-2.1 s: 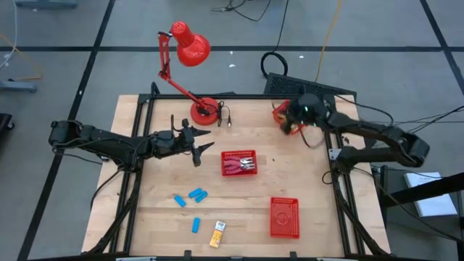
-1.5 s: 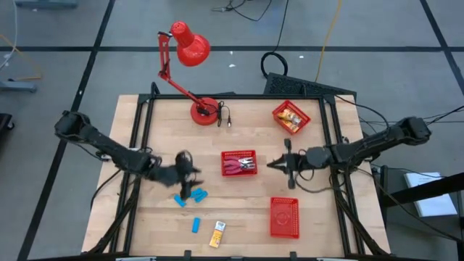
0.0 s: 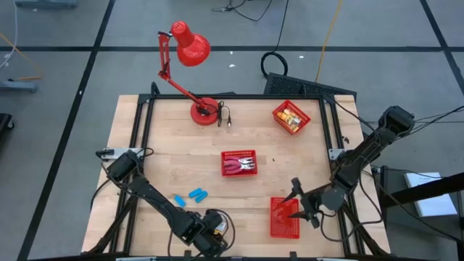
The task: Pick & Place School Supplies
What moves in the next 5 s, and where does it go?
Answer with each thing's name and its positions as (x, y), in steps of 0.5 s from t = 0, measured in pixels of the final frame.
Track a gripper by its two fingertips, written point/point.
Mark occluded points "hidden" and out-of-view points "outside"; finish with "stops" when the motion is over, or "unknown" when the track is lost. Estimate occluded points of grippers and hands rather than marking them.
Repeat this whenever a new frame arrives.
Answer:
yellow glue bottle with white cap: (218, 234) (220, 233) (225, 230) (226, 222) (229, 193) (252, 169) (258, 155) (261, 150) (263, 148) (264, 146) (269, 133)
robot's left gripper: (214, 231)/(221, 239) (215, 230)/(222, 238) (222, 233)/(223, 234) (223, 216)/(224, 218) (230, 184)/(231, 186) (255, 166)/(256, 168) (260, 154)/(260, 156) (264, 148)/(264, 150) (264, 149)/(264, 151) (263, 147)/(263, 151) (260, 144)/(259, 151)
robot's right gripper: (287, 217)/(281, 203) (286, 215)/(281, 202) (285, 212)/(280, 198) (280, 207)/(277, 193) (276, 183)/(273, 170) (273, 171)/(271, 157) (272, 158)/(271, 145) (262, 154)/(260, 142) (259, 148)/(259, 144) (259, 146)/(259, 142) (260, 135)/(260, 132)

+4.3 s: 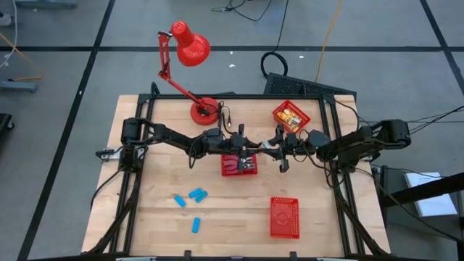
yellow glue bottle with white cap: (263, 148) (265, 144) (277, 120) (287, 112) (289, 107) (292, 107) (297, 110) (298, 114) (297, 120) (297, 123) (297, 124)
robot's left gripper: (264, 149)/(264, 151) (262, 146)/(262, 152) (251, 146)/(249, 154) (229, 147)/(229, 155) (226, 148)/(227, 157) (226, 148)/(227, 156) (226, 148)/(227, 156) (226, 147)/(227, 155) (226, 146)/(227, 155) (225, 146)/(227, 154) (217, 161)/(219, 169)
robot's right gripper: (259, 148)/(259, 144) (259, 141)/(259, 137) (268, 119)/(269, 116) (282, 108)/(284, 106) (285, 100)/(287, 99) (282, 101)/(283, 99) (285, 104)/(288, 103) (286, 106)/(291, 104) (288, 112)/(292, 109) (288, 115)/(293, 111) (276, 144)/(277, 137)

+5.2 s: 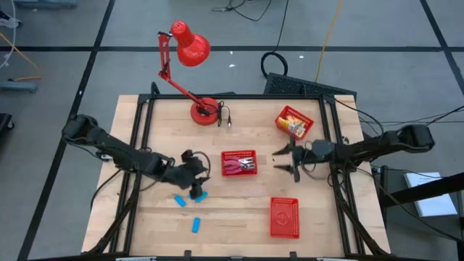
blue eraser: (195, 193) (195, 193) (195, 193) hidden hidden hidden hidden hidden hidden (250, 184) (259, 188)
robot's left gripper: (209, 170)/(211, 178) (191, 184)/(195, 191) (184, 182)/(191, 192) (188, 180)/(193, 191) (197, 184)/(204, 194) (191, 187)/(198, 196) (191, 187)/(199, 196) (192, 190)/(196, 194) (203, 190)/(204, 192) (239, 183)/(240, 186) (259, 190)/(259, 192)
robot's right gripper: (273, 165)/(272, 154) (275, 187)/(273, 174) (280, 191)/(278, 178) (280, 192)/(279, 178) (280, 192)/(279, 178) (281, 192)/(279, 178) (281, 193)/(279, 179) (281, 192)/(280, 181) (281, 190)/(280, 182) (281, 186)/(280, 178) (286, 195)/(284, 186)

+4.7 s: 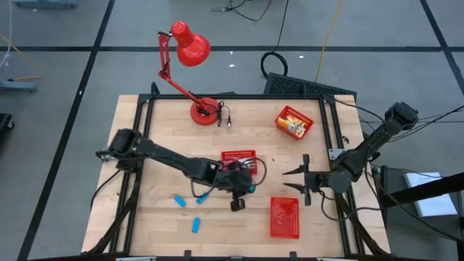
blue eraser: (250, 184) (265, 191) (267, 191) (269, 191) (270, 189) (270, 189) (270, 189) (274, 196) (283, 208) (289, 208) (290, 208)
robot's left gripper: (250, 189)/(251, 191) (267, 190)/(267, 193) (272, 193)/(272, 195) (271, 190)/(271, 193) (272, 189)/(272, 191) (272, 188)/(272, 191) (272, 188)/(272, 190) (272, 189)/(272, 195) (268, 194)/(266, 200) (246, 185)/(246, 191) (217, 184)/(219, 191)
robot's right gripper: (283, 183)/(283, 175) (285, 198)/(282, 187) (279, 198)/(276, 186) (275, 197)/(273, 187) (274, 195)/(272, 185) (271, 191)/(270, 186) (272, 191)/(271, 188) (276, 195)/(275, 192) (286, 208)/(285, 205) (290, 214)/(287, 204) (285, 219)/(280, 205)

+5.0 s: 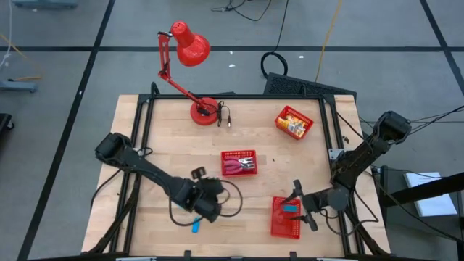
blue eraser: hidden (202, 198) hidden hidden hidden hidden (255, 196) (279, 208) (289, 213) hidden hidden
robot's left gripper: (217, 184)/(219, 191) (195, 185)/(202, 195) (199, 189)/(206, 199) (200, 194)/(207, 204) (202, 197)/(206, 203) (222, 200)/(222, 201) (254, 191)/(255, 193) (261, 189)/(261, 189) (250, 186)/(250, 186) (227, 186)/(227, 186) (187, 197)/(187, 199)
robot's right gripper: (285, 219)/(280, 205) (281, 218)/(276, 203) (282, 219)/(277, 204) (282, 218)/(277, 204) (282, 219)/(277, 204) (280, 215)/(276, 201) (276, 214)/(271, 199) (272, 197)/(268, 183) (271, 200)/(267, 186) (265, 207)/(262, 195) (266, 208)/(263, 195)

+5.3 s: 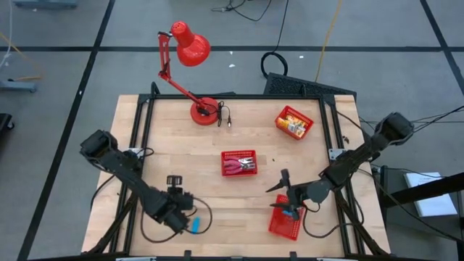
blue eraser: hidden hidden hidden hidden hidden (236, 192) (261, 184) (272, 185) (274, 186) (280, 196) (285, 203)
robot's left gripper: (179, 193)/(178, 199) (182, 200)/(179, 212) (180, 194)/(177, 205) (177, 201)/(176, 203) (200, 197)/(200, 200) (237, 190)/(237, 193) (262, 182)/(262, 185) (274, 185)/(274, 188) (274, 184)/(274, 187) (272, 185)/(271, 195) (263, 196)/(261, 206)
robot's right gripper: (269, 205)/(266, 192) (272, 207)/(269, 194) (273, 208)/(270, 196) (273, 208)/(270, 196) (272, 207)/(269, 194) (274, 199)/(271, 187) (272, 194)/(269, 181) (271, 193)/(268, 181) (270, 188)/(269, 185) (275, 195)/(274, 194) (284, 213)/(283, 211)

